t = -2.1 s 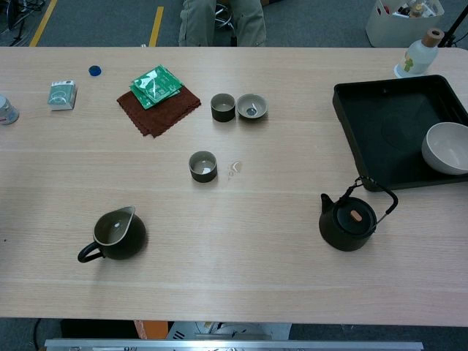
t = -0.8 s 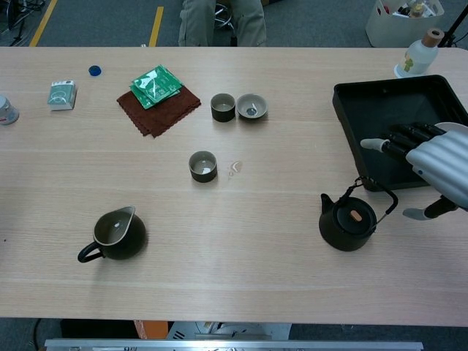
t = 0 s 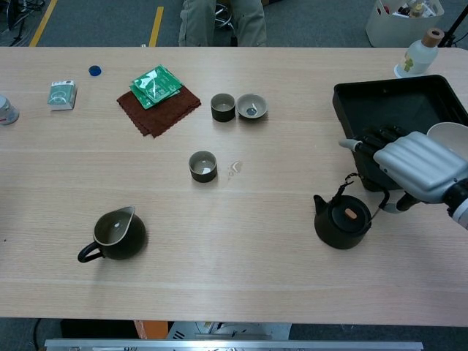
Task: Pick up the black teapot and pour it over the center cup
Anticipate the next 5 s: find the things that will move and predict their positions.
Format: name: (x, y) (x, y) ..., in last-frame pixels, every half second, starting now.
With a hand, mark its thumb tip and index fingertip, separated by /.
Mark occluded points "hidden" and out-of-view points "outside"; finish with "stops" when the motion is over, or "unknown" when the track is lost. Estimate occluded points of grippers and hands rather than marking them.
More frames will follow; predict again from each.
black teapot: (345, 217) (328, 207) (323, 203) (323, 203) (323, 203) (323, 203) (328, 205) (329, 206) (327, 205) (324, 201) (325, 186)
five-fingered robot hand: (382, 208)/(340, 143) (352, 175)/(315, 110) (346, 167)/(308, 101) (324, 185)/(290, 137) (311, 199)/(283, 162) (319, 207)/(293, 175) (328, 210)/(307, 182) (340, 217)/(320, 189) (338, 219)/(338, 197) (330, 213)/(344, 189) (318, 193)/(350, 167)

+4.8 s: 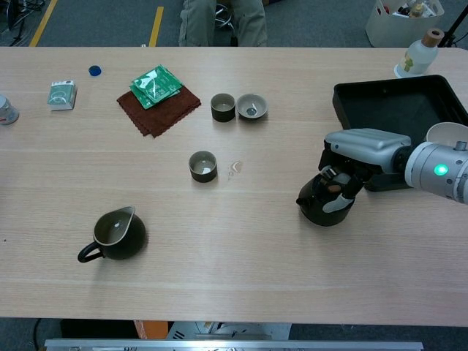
black teapot: (327, 195) (322, 173) (325, 145) (338, 121) (309, 115) (267, 111) (235, 114) (228, 121) (225, 126) (222, 130) (220, 129)
five-fingered robot hand: (324, 209)/(347, 180) (308, 170)/(354, 148) (323, 112)/(363, 112) (330, 85)/(368, 86) (293, 82)/(328, 80) (246, 87)/(275, 77) (209, 99)/(234, 87) (198, 113)/(221, 102) (195, 124)/(215, 112) (194, 133)/(211, 120) (195, 135)/(211, 121)

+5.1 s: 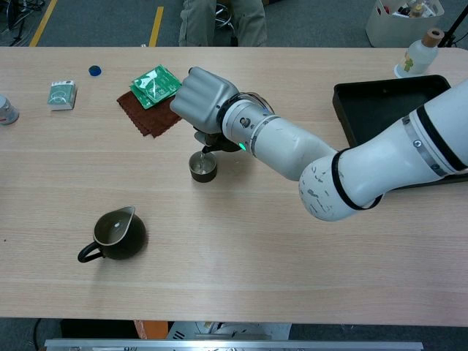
black teapot: (220, 129) (221, 126) (222, 133) (239, 131) (268, 144) (279, 148) (281, 149) stops
five-fingered robot hand: (195, 135)/(211, 121) (197, 132)/(213, 119) (194, 137)/(213, 123) (212, 126)/(232, 113) (247, 133)/(272, 118) (264, 139)/(288, 124) (269, 146)/(291, 130) (270, 149)/(275, 125) (285, 130)/(269, 85) (355, 112)/(350, 48) (427, 121)/(433, 50)

